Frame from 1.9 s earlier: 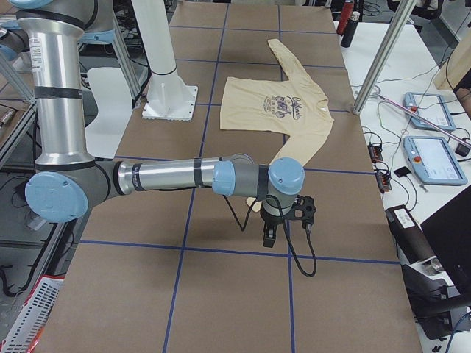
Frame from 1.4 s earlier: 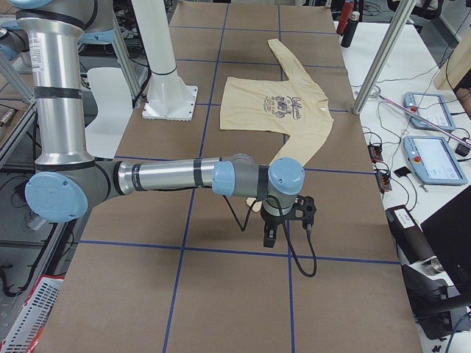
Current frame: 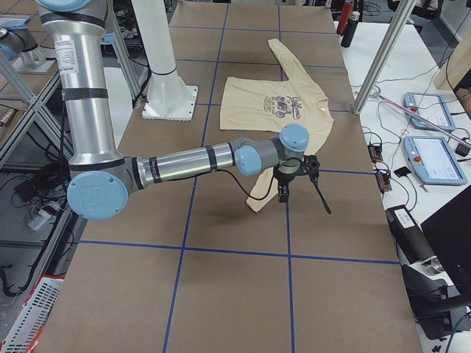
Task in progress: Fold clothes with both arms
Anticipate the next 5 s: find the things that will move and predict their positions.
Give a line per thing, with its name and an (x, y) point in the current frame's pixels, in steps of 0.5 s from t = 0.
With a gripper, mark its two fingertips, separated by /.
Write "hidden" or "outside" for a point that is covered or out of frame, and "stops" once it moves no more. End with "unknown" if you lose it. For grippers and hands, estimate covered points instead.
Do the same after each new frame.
robot's right gripper: (280, 177)/(282, 199) (264, 184)/(265, 204) (259, 188)/(261, 207) (258, 190)/(261, 208) (254, 192)/(256, 211) (252, 195)/(254, 213) (253, 197)/(254, 210) (254, 200)/(254, 201) (263, 173)/(263, 174) (286, 128)/(286, 129) (307, 86)/(307, 86)

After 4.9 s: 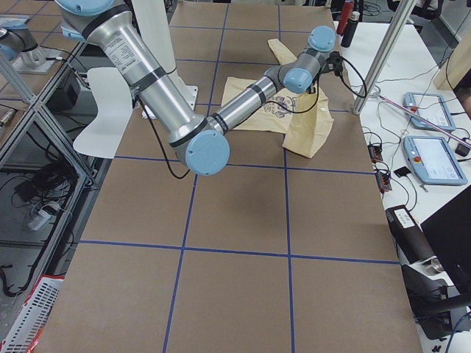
robot's left gripper: outside/(283, 3) outside/(283, 3) outside/(283, 3) outside/(282, 4) outside/(282, 4) outside/(283, 5) (287, 0)/(283, 5) (288, 0)/(284, 5) (290, 6)/(287, 11) (285, 23)/(285, 29) (279, 30)/(280, 36)
robot's right gripper: (304, 91)/(304, 92) (316, 68)/(316, 69) (307, 69)/(307, 70) (304, 76)/(305, 77) (301, 78)/(302, 78) (300, 75)/(300, 76) (299, 72)/(302, 77) (298, 64)/(303, 76) (298, 64)/(302, 76) (300, 71)/(302, 83) (296, 84)/(299, 96)

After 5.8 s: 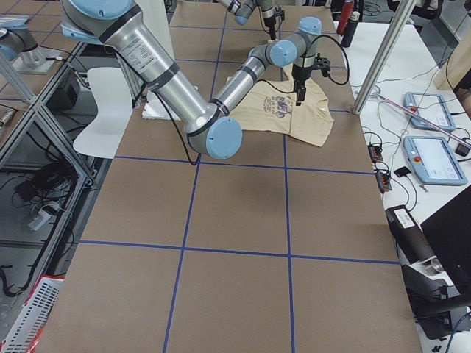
robot's left gripper: (274, 39)/(274, 45) (274, 41)/(274, 45) (274, 41)/(273, 45) (274, 42)/(274, 42) (276, 40)/(276, 40) (289, 36)/(289, 36) (301, 31)/(301, 31) (300, 47)/(300, 47) (304, 64)/(304, 64) (296, 83)/(296, 83) (287, 94)/(287, 94)
robot's right gripper: (295, 92)/(298, 105) (295, 91)/(298, 105) (295, 91)/(298, 104) (295, 91)/(298, 104) (296, 92)/(299, 106) (297, 108)/(300, 123) (289, 127)/(291, 142) (286, 129)/(288, 145) stops

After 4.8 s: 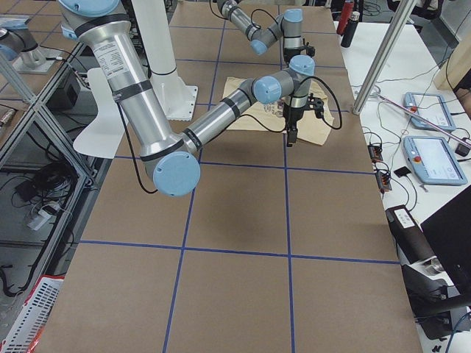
robot's left gripper: (290, 91)/(290, 91) (286, 96)/(286, 96) (289, 99)/(289, 100) (287, 98)/(288, 101) (287, 97)/(289, 100) (282, 86)/(284, 89) (272, 64)/(274, 67) (268, 57)/(268, 59) stops
robot's right gripper: (287, 131)/(289, 146) (286, 130)/(289, 146) (286, 130)/(288, 145) (286, 130)/(288, 145) (285, 128)/(287, 143) (278, 118)/(278, 134) (256, 112)/(254, 127) (237, 112)/(235, 126) (230, 117)/(228, 130) (228, 119)/(226, 131) (226, 121)/(224, 131)

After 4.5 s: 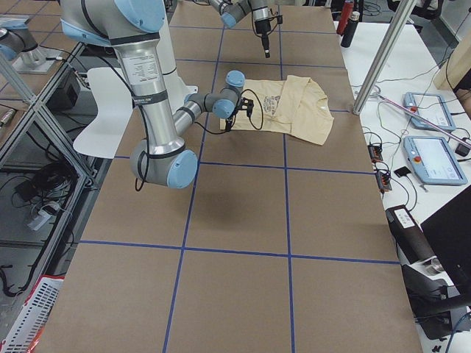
robot's left gripper: (268, 57)/(268, 59) (268, 57)/(268, 59) (268, 57)/(268, 59) (268, 57)/(268, 59) (264, 55)/(264, 59) (247, 65)/(247, 71) (235, 71)/(235, 78) (231, 74)/(231, 81) stops
robot's right gripper: (228, 119)/(227, 131) (226, 121)/(224, 131) (225, 124)/(224, 129) (225, 124)/(225, 124) (227, 119)/(227, 120) (230, 113)/(230, 114) (232, 110)/(232, 110) stops

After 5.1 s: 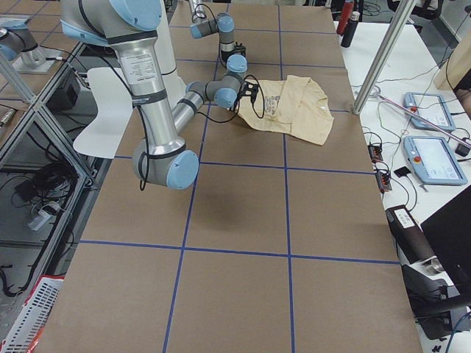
cream long-sleeve printed shirt: (280, 107) (280, 107) (278, 108) (272, 108) (265, 109) (264, 109) (272, 109) (276, 110) (279, 111) stops
robot's left gripper: (229, 77)/(230, 82) (230, 80)/(230, 80) (229, 73)/(229, 73) (223, 67)/(223, 68) (211, 67)/(211, 68) (222, 63)/(222, 63) (253, 49)/(253, 49) (269, 49)/(269, 50) (276, 58)/(276, 58) (285, 70)/(286, 70) (294, 76)/(294, 76)
robot's right gripper: (234, 110)/(234, 110) (234, 110)/(234, 110) (232, 111)/(232, 111) (215, 116)/(215, 116) (198, 110)/(198, 110) (220, 112)/(220, 112) (245, 106)/(245, 106) (270, 104)/(269, 104) (283, 108)/(283, 108) (291, 113)/(291, 113) (295, 122)/(295, 122)

